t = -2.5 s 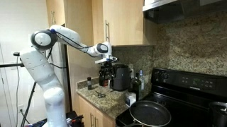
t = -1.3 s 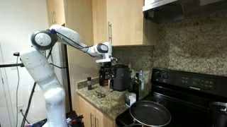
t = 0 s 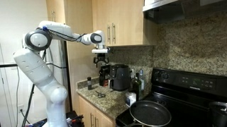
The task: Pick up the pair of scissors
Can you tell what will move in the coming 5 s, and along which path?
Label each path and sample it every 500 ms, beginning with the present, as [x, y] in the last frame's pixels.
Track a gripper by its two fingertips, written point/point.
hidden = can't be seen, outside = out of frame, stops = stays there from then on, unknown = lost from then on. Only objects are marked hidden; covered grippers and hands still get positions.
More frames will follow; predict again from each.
black-handled scissors: [100, 95] [100, 95] [100, 95] [100, 95] [100, 95] [100, 95] [100, 95] [101, 95] [103, 94] [105, 93] [106, 93]
gripper: [106, 67]/[98, 68] [108, 77]/[100, 76] [109, 78]/[100, 78] [104, 82]/[97, 82] [102, 85]/[96, 85] [101, 92]/[95, 92] [102, 93]/[96, 94] [105, 93]/[99, 94] [107, 93]/[101, 95] [108, 92]/[103, 94] [106, 93]/[105, 93]

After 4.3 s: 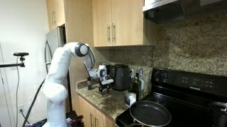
gripper: [108, 92]/[102, 94] [107, 93]/[105, 94] [106, 93]/[105, 94] [107, 93]/[103, 94] [108, 93]/[102, 95] [108, 93]/[102, 95] [108, 92]/[102, 95] [108, 92]/[103, 95] [108, 92]/[102, 95] [103, 95]/[96, 95] [104, 93]/[98, 94]

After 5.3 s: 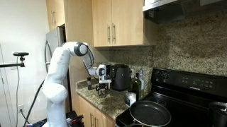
gripper: [105, 93]/[99, 94] [107, 91]/[100, 93] [107, 92]/[100, 93] [107, 92]/[100, 93] [108, 92]/[101, 93] [105, 93]/[98, 93] [104, 91]/[98, 91] [104, 92]/[97, 92] [100, 94]/[94, 92] [99, 85]/[93, 83] [102, 85]/[95, 84]

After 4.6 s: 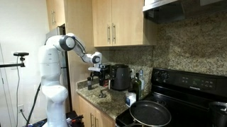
gripper: [99, 82]/[93, 81] [103, 87]/[97, 86] [106, 94]/[100, 92] [106, 94]/[100, 94] [106, 95]/[100, 95] [104, 96]/[102, 96] [104, 96]/[100, 96] [105, 96]/[98, 96] [106, 96]/[99, 96] [108, 96]/[102, 97] [107, 97]/[102, 97]

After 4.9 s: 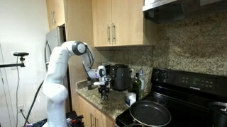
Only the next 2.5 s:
black-handled scissors: [104, 97] [105, 98] [105, 99] [106, 99] [114, 104] [116, 104]
gripper: [107, 97]/[102, 97] [106, 96]/[103, 96] [105, 96]/[104, 96] [105, 97]/[105, 97] [114, 102]/[114, 102] [122, 103]/[121, 102]

